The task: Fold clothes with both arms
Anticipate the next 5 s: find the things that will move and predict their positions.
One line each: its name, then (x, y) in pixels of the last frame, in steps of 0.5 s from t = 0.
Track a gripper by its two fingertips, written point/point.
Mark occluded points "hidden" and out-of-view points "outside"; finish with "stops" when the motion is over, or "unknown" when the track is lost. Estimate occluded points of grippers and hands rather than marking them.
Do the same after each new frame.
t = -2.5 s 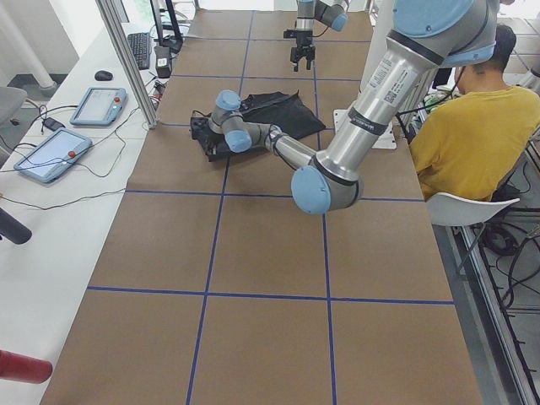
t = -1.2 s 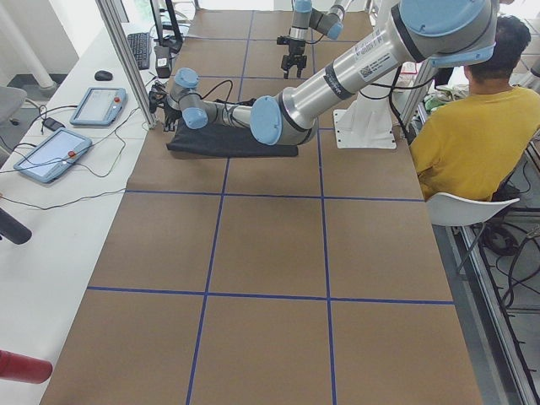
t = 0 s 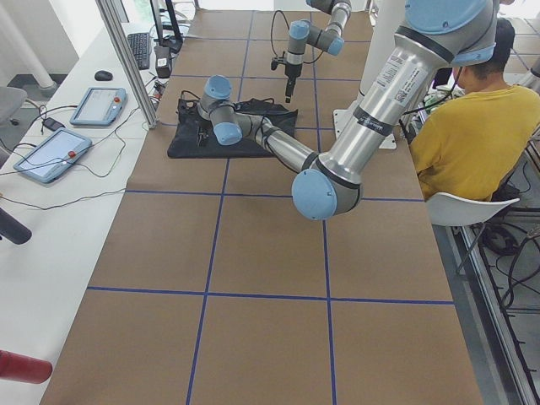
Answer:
black T-shirt: (234, 131) (234, 131) (234, 131) (237, 129) (244, 127) stops
robot's right gripper: (288, 102)/(291, 94) (294, 114)/(293, 106) (293, 112)/(292, 111) (291, 105)/(291, 105) (302, 97)/(302, 97) (303, 98)/(302, 92) (296, 99)/(302, 90) (290, 104)/(300, 98) (287, 105)/(296, 99) (287, 106)/(295, 101) (289, 104)/(291, 103)

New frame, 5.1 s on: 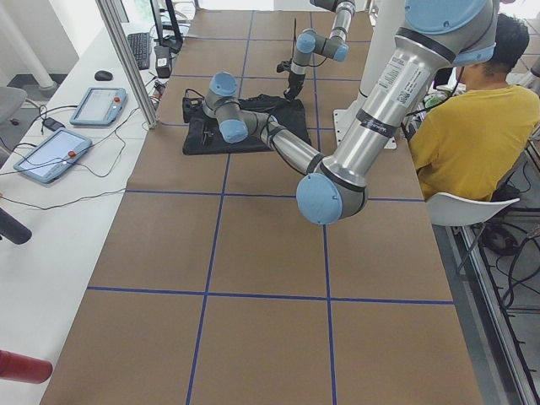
black T-shirt: (247, 126) (247, 125) (247, 125) (247, 125) (248, 124) (250, 123) (250, 123) (252, 120) (255, 115) (248, 115) (239, 115)
robot's left gripper: (203, 143)/(202, 123) (204, 143)/(203, 122) (236, 136)/(231, 116) (283, 139)/(274, 121) (310, 147)/(300, 132) (312, 148)/(304, 137) (308, 143)/(308, 143) (311, 132)/(311, 132) (309, 112)/(309, 112) (266, 105)/(266, 105) (230, 113)/(230, 113)
robot's right gripper: (289, 103)/(290, 103) (288, 102)/(288, 101) (290, 99)/(291, 99) (293, 97)/(293, 97) (293, 96)/(294, 96) (294, 96)/(294, 96) (294, 96)/(294, 96) (298, 89)/(299, 89) (302, 77)/(303, 77) (277, 74)/(277, 74) (239, 78)/(240, 78)

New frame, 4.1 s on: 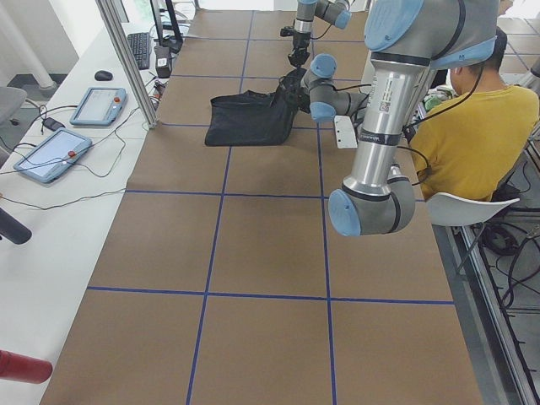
black T-shirt: (256, 114) (245, 115) (237, 115) (233, 115) stops
robot's left gripper: (299, 108)/(299, 108) (255, 106)/(255, 106) (221, 116)/(220, 116) (195, 132)/(189, 117) (193, 133)/(186, 114) (186, 130)/(181, 111) (186, 134)/(181, 114) (185, 132)/(181, 113) (186, 128)/(181, 108) (186, 128)/(181, 108) (185, 132)/(181, 112)
robot's right gripper: (298, 74)/(298, 74) (267, 74)/(268, 74) (230, 80)/(231, 80) (209, 85)/(217, 82) (206, 86)/(220, 80) (224, 101)/(230, 99) (231, 110)/(231, 110) (218, 107)/(218, 107) (199, 106)/(199, 106) (198, 112)/(198, 112) (215, 114)/(215, 114)

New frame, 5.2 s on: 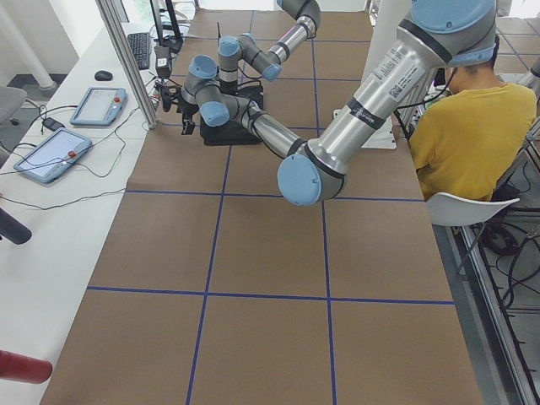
robot's left gripper: (184, 133)/(180, 113) (183, 133)/(179, 114) (183, 133)/(179, 113) (183, 135)/(179, 114) (182, 159)/(187, 139) (175, 201)/(188, 180) (183, 234)/(200, 212) (195, 252)/(211, 229) (202, 260)/(217, 236) (211, 264)/(226, 239) (210, 260)/(224, 235)
robot's right gripper: (228, 115)/(228, 115) (223, 117)/(223, 117) (203, 119)/(203, 119) (194, 116)/(194, 116) (195, 87)/(195, 87) (233, 41)/(233, 41) (252, 18)/(252, 17) (263, 4)/outside stops

